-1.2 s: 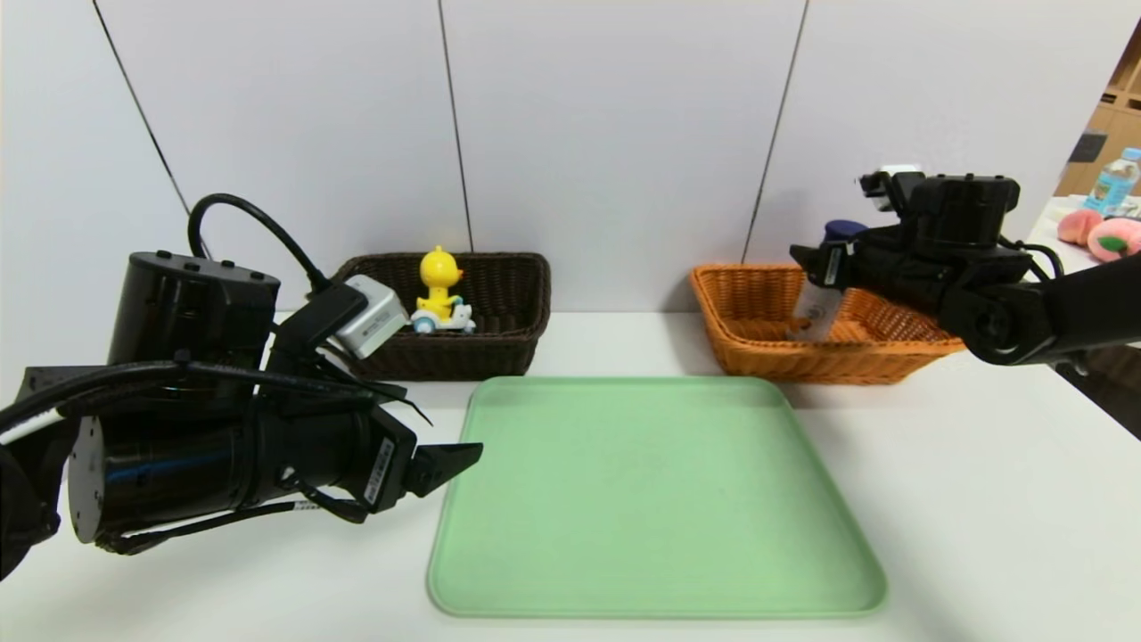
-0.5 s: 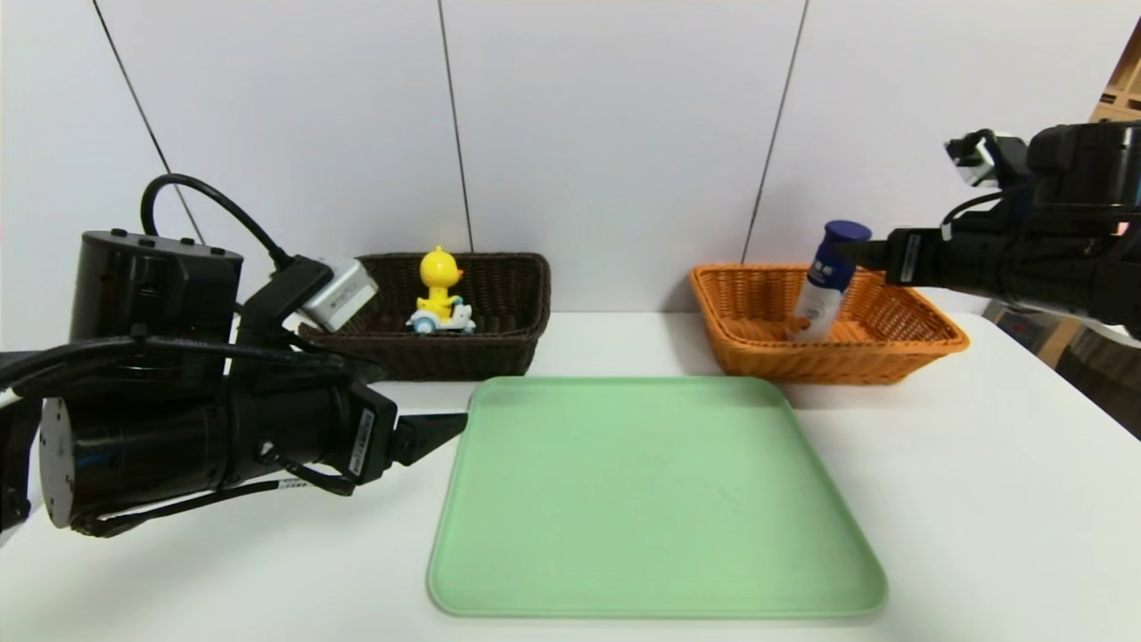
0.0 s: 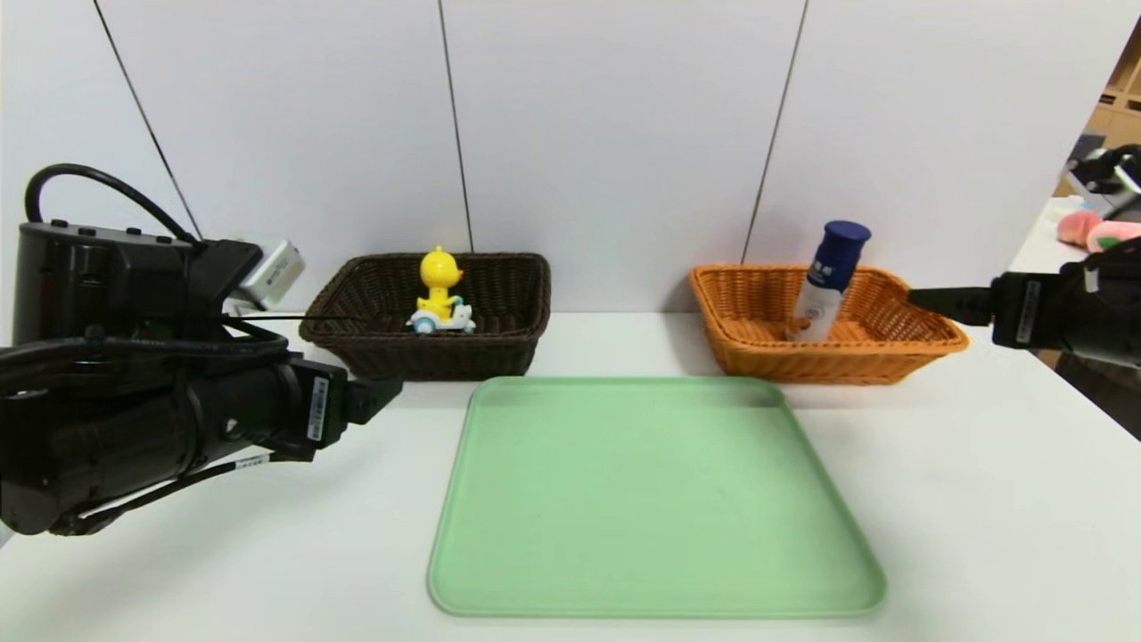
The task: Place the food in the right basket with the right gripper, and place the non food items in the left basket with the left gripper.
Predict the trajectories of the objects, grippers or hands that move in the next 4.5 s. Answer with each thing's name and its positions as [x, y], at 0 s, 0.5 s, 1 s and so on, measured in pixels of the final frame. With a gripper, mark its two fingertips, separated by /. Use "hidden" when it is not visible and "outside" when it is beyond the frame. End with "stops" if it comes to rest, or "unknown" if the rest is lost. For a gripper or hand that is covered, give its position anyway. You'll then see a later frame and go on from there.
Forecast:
robot's left gripper: [300, 347]/[398, 367] [243, 365]/[351, 381] [135, 410]/[259, 439] [38, 481]/[176, 504] outside/[129, 567] outside/[106, 631] outside outside outside outside
robot's right gripper: [929, 275]/[1032, 276] [1035, 382]/outside [1128, 453]/outside outside outside outside/[1097, 482] outside outside outside outside

